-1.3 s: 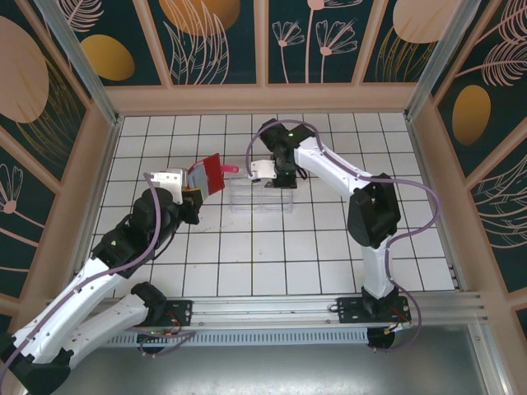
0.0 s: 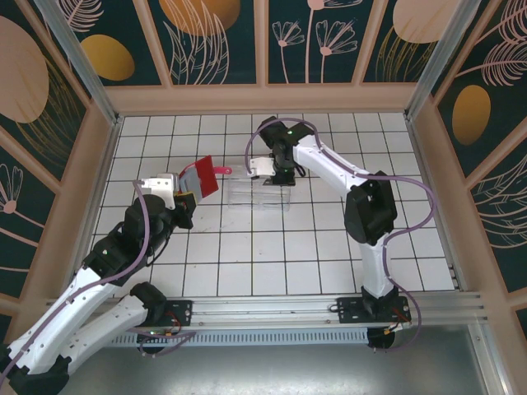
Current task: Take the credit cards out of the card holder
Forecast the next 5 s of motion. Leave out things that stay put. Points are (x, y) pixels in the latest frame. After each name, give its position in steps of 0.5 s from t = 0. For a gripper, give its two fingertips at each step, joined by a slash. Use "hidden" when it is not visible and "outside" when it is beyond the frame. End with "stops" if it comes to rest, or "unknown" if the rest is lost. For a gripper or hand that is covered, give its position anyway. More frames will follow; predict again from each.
red card holder: (199, 179) (199, 179) (199, 179) (199, 179) (199, 179) (205, 179) (220, 175) (238, 165) (249, 160) stops
robot's left gripper: (186, 196)/(188, 196) (186, 196)/(188, 196) (185, 196)/(188, 196) (185, 196)/(187, 197) (185, 197)/(188, 197) (186, 196)/(188, 196) (212, 188)/(214, 189) (234, 182)/(235, 183) (238, 173)/(239, 174) stops
robot's right gripper: (279, 180)/(279, 180) (276, 172)/(276, 172) (277, 177)/(277, 177) (278, 182)/(278, 177) (279, 174)/(279, 166) (278, 156)/(278, 148) (276, 138)/(283, 130) (273, 162)/(280, 154) (255, 172)/(262, 163) (237, 161)/(253, 149) (231, 160)/(248, 148)

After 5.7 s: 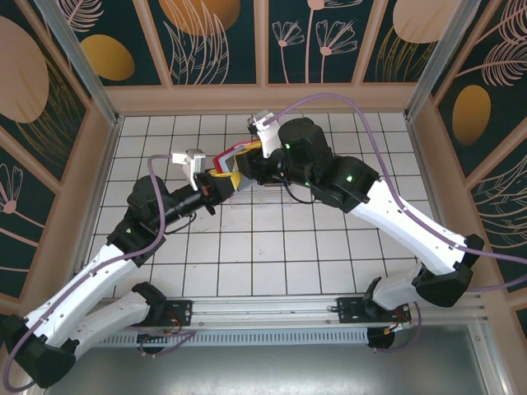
red card holder: (248, 163) (248, 167) (249, 172) (248, 173) (245, 170) (241, 167) (245, 171) (252, 174) (255, 176) stops
second black credit card: (241, 170) (241, 175) (242, 180) (241, 180) (237, 177) (233, 173) (237, 177) (242, 183) (247, 186) (248, 187) (250, 190)
robot's left gripper: (236, 174)/(237, 175) (231, 171)/(235, 175) (227, 170)/(232, 174) (229, 171)/(230, 172) (222, 165)/(224, 165) (219, 166)/(221, 166) (223, 168)/(224, 168) (230, 171)/(231, 172) (238, 174)/(239, 175) (240, 176)/(241, 177) (241, 177)/(241, 179)
robot's right gripper: (237, 156)/(244, 151) (242, 152)/(243, 152) (243, 161)/(243, 161) (243, 163)/(243, 162) (257, 157)/(272, 148) (226, 205)/(234, 194) (249, 174)/(259, 169) (258, 184)/(261, 177) (256, 187)/(259, 181) (258, 185)/(262, 178) (257, 188)/(260, 182)

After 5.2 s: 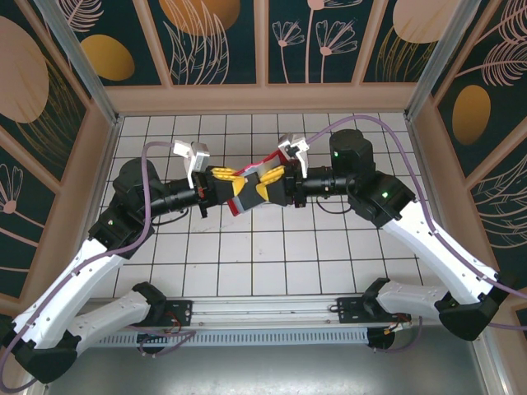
red card holder: (258, 180) (257, 187) (257, 188) (257, 189) (258, 190) (258, 192) (259, 194) (259, 195) (260, 197) stops
second black credit card: (250, 191) (249, 196) (249, 198) (249, 199) (249, 200) (249, 203) (249, 206) (249, 208) (249, 210) (250, 212) (253, 212)
robot's left gripper: (241, 178)/(242, 180) (241, 182)/(241, 183) (240, 184)/(240, 185) (240, 184)/(241, 186) (241, 185)/(241, 187) (240, 187)/(241, 188) (240, 189)/(240, 191) (241, 193)/(241, 196) stops
robot's right gripper: (257, 189)/(259, 184) (257, 191)/(257, 190) (258, 193)/(258, 193) (258, 195)/(258, 194) (258, 197)/(258, 196) (258, 199)/(258, 199) (259, 202)/(259, 202) (261, 205)/(261, 205) (261, 206)/(261, 206) (261, 208)/(261, 207) (264, 209)/(264, 208)

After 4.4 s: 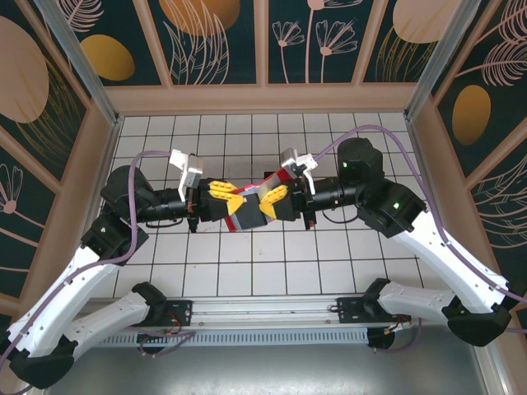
red card holder: (260, 197) (261, 199) (262, 200) (264, 197) (266, 191) (270, 191) (272, 193) (274, 197) (272, 196) (262, 179) (241, 153)
second black credit card: (249, 211) (252, 212) (255, 213) (259, 207) (262, 200) (265, 201) (267, 205) (269, 208) (280, 201) (294, 185) (303, 171)
robot's left gripper: (241, 194)/(241, 197) (241, 192)/(242, 198) (241, 195)/(241, 198) (244, 190)/(245, 201) (244, 192)/(244, 203) (245, 202)/(245, 204) (248, 203)/(248, 205) (248, 206)/(248, 208) (248, 207)/(248, 208) (240, 187)/(241, 188) (222, 165)/(223, 165)
robot's right gripper: (261, 208)/(261, 207) (263, 208)/(263, 208) (269, 208)/(269, 208) (271, 202)/(271, 202) (274, 192)/(274, 192) (275, 192)/(275, 192) (272, 200)/(273, 196) (275, 202)/(275, 201) (280, 199)/(280, 199) (301, 178)/(301, 177) (305, 158)/(305, 158)

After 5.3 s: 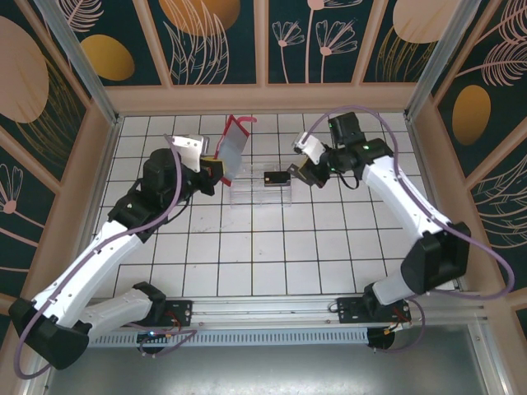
red card holder: (231, 149) (222, 147) (216, 146) (215, 147) (216, 147) (216, 147) (216, 147) (218, 149) (235, 157) (263, 184) (271, 213)
second black credit card: (301, 174) (283, 169) (277, 167) (276, 169) (276, 171) (277, 174) stops
robot's left gripper: (218, 164)/(219, 164) (208, 162)/(210, 163) (202, 163)/(203, 164) (201, 164)/(202, 165) (200, 164)/(201, 164) (199, 164)/(201, 164) (199, 164)/(201, 164) (200, 165)/(201, 165) (215, 170)/(216, 170) (246, 187)/(246, 188) (248, 219)/(248, 219)
robot's right gripper: (300, 171)/(300, 170) (278, 164)/(278, 164) (271, 164)/(271, 164) (271, 166)/(271, 166) (271, 167)/(271, 167) (271, 172)/(271, 172) (272, 180)/(272, 180) (277, 174)/(277, 165) (273, 154)/(277, 143) (283, 171)/(292, 151) (289, 194)/(296, 180)

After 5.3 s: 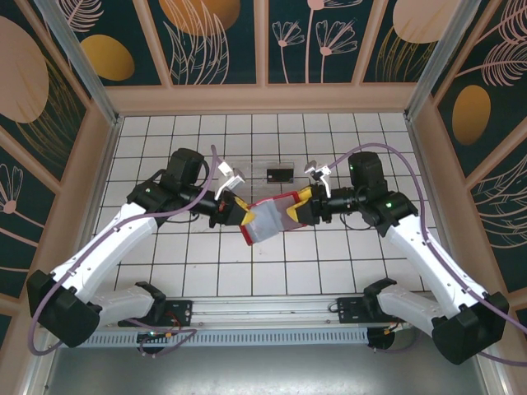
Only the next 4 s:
red card holder: (272, 216) (271, 209) (270, 202) (269, 201) (268, 200) (266, 189) (262, 181) (259, 183) (257, 185)
robot's left gripper: (251, 217)/(251, 218) (253, 210)/(254, 214) (251, 206)/(252, 209) (252, 201)/(253, 205) (254, 202)/(254, 204) (250, 197)/(251, 197) (246, 187)/(247, 188) (244, 190)/(245, 190) (242, 191)/(242, 192)
robot's right gripper: (288, 211)/(290, 203) (290, 207)/(290, 206) (291, 198)/(291, 197) (288, 201)/(288, 200) (288, 199)/(288, 198) (293, 184)/(302, 179) (270, 175)/(281, 175) (245, 171)/(263, 176) (249, 169)/(263, 174)

